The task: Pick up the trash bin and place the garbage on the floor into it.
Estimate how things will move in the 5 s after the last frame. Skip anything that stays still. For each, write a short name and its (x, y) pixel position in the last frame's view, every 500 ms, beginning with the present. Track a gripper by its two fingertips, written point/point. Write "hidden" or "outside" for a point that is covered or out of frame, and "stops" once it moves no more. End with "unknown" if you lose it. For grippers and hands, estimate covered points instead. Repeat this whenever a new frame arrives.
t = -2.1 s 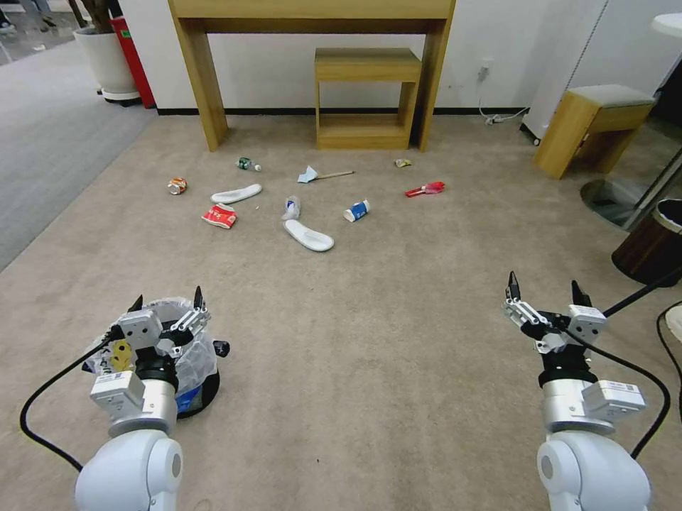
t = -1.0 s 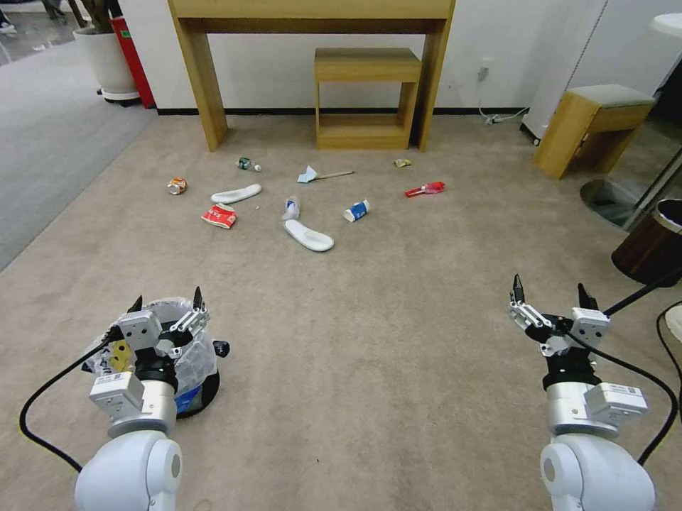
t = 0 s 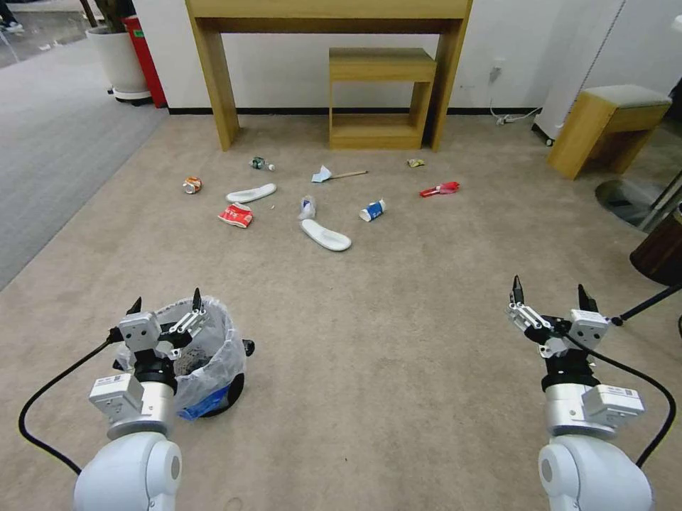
trash bin with plastic liner: (184, 358) (216, 357) (218, 357) (233, 357) (236, 358) (234, 365) (232, 379) (229, 393) (226, 407) (223, 421) (222, 425)

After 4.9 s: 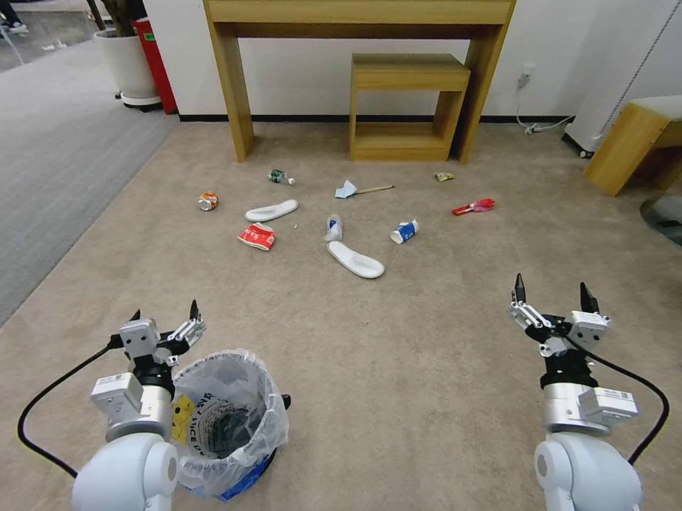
robot's left gripper: (142, 313)/(198, 302) (134, 352)/(191, 336) (136, 399)/(191, 382) (136, 418)/(190, 400) (133, 427)/(186, 407) (134, 429)/(186, 409) (134, 434)/(186, 413) (134, 439)/(185, 417) (126, 444)/(178, 421) (123, 445)/(175, 421) (130, 443)/(175, 422)
robot's right gripper: (582, 287)/(519, 277) (593, 284)/(527, 276) (595, 282)/(529, 275) (594, 283)/(528, 276) (594, 284)/(529, 277) (597, 283)/(531, 276) (594, 285)/(529, 278) (592, 285)/(528, 279) (590, 285)/(526, 278) (592, 283)/(527, 277) (597, 282)/(531, 276)

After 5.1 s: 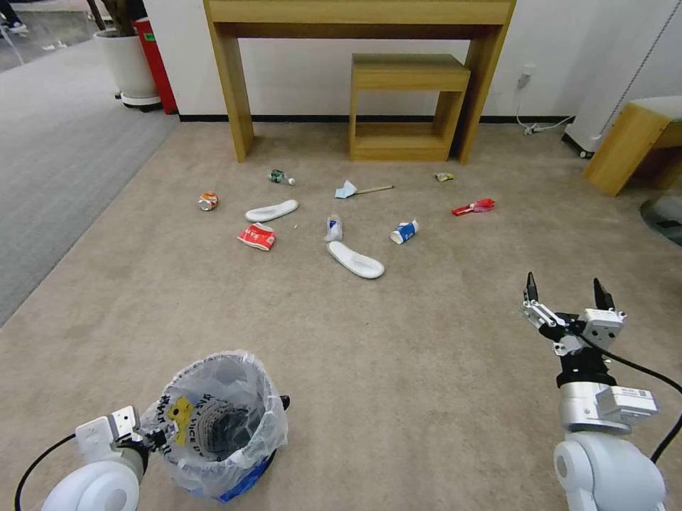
trash bin with plastic liner: (220, 426) (211, 426) (215, 410) (220, 410) (219, 402) (217, 393) (214, 388) (211, 385) (208, 391) (207, 397) (206, 399)
robot's left gripper: (133, 443)/(174, 423) (151, 434)/(163, 429) (164, 426)/(166, 425) (169, 423)/(170, 422) (171, 407)/(171, 407) (162, 392)/(162, 392) (157, 388)/(158, 388) (153, 385)/(154, 384) (150, 389)/(151, 389) (151, 397)/(152, 397) (151, 401)/(151, 401)

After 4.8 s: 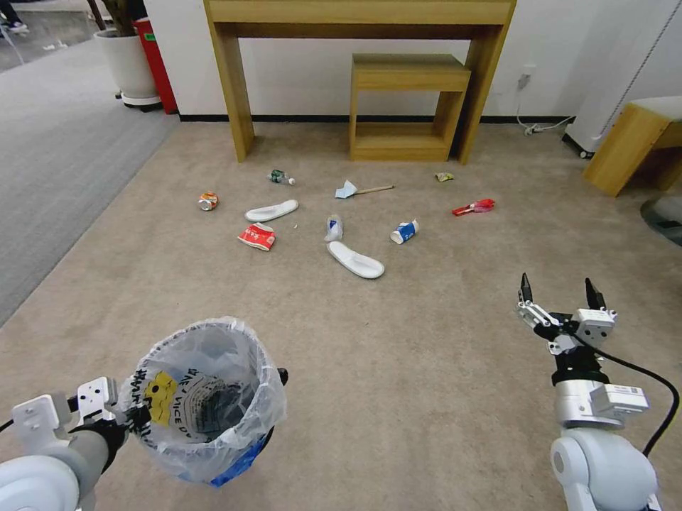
robot's right gripper: (588, 282)/(524, 276) (583, 281)/(521, 276) (582, 283)/(519, 279) (581, 282)/(518, 278) (580, 282)/(517, 278) (578, 282)/(515, 279) (575, 282)/(513, 279) (573, 282)/(511, 279) stops

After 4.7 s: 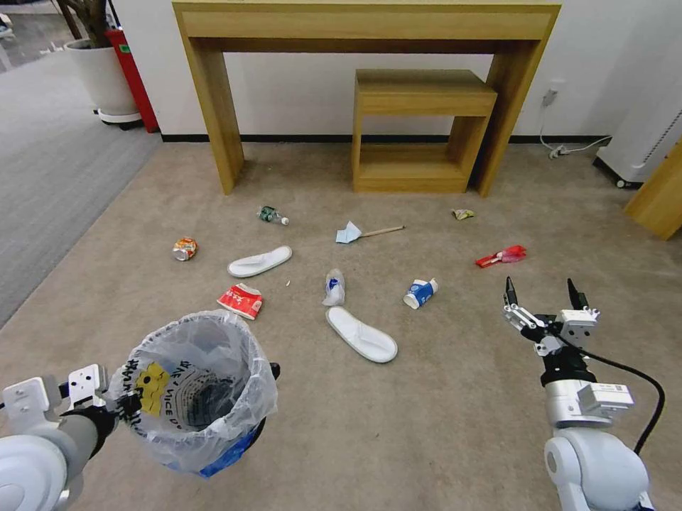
robot's right gripper: (570, 282)/(509, 280) (569, 283)/(508, 281) (568, 283)/(507, 281) (566, 283)/(506, 281) (561, 283)/(502, 282) (535, 287)/(483, 289) (485, 294)/(444, 312) (449, 350)/(422, 388) (434, 385)/(414, 429) (424, 401)/(406, 446) (402, 404)/(384, 447)

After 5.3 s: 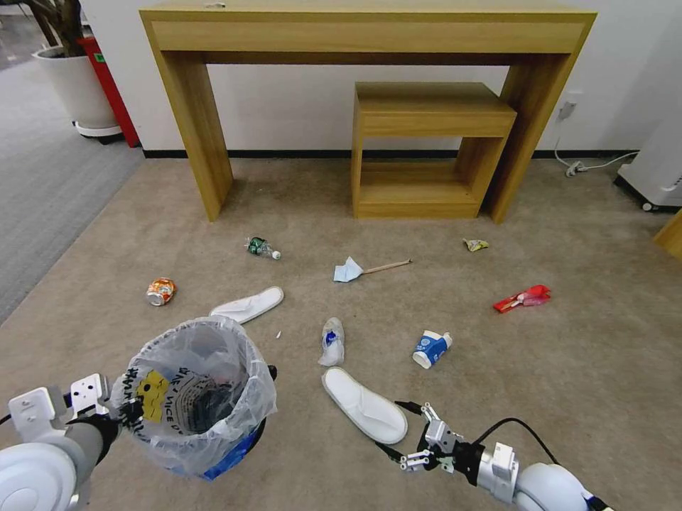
robot's right gripper: (397, 404)/(379, 444) (406, 389)/(381, 428) (393, 386)/(368, 425) (388, 391)/(364, 430) (402, 397)/(379, 433) (408, 397)/(384, 432) (408, 395)/(384, 429) (404, 395)/(382, 429) (402, 396)/(382, 427) (401, 396)/(381, 426) (393, 393)/(374, 423)

